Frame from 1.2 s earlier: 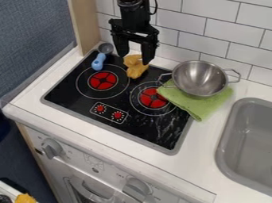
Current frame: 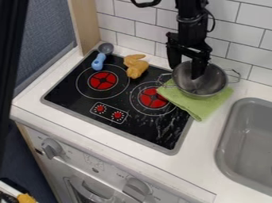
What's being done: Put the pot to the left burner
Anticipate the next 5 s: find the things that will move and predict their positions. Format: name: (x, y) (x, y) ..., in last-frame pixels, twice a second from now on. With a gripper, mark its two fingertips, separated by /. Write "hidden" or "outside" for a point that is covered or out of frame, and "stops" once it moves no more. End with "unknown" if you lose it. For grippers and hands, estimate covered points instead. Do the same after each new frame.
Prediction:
steel pot: (200, 79) (204, 83) (205, 83) (203, 82) (201, 81) (205, 83) (207, 74) (159, 75) (111, 76) (73, 77) (74, 78)
black robot gripper: (175, 69)/(196, 79) (184, 81)/(191, 82) (185, 80)/(189, 80) (181, 75)/(193, 81) (178, 73)/(197, 82) (184, 78)/(191, 80) (183, 68)/(187, 68) (136, 71)/(140, 72) (89, 75)/(93, 76) (51, 78)/(58, 80) (49, 78)/(70, 81)

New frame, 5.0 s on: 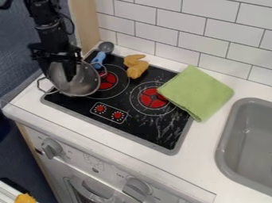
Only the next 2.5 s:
steel pot: (74, 78) (79, 77) (76, 77) (68, 77) stops
black robot gripper: (49, 78)/(70, 81) (58, 64)/(83, 71) (66, 58)/(90, 68) (66, 58)/(90, 68) stops

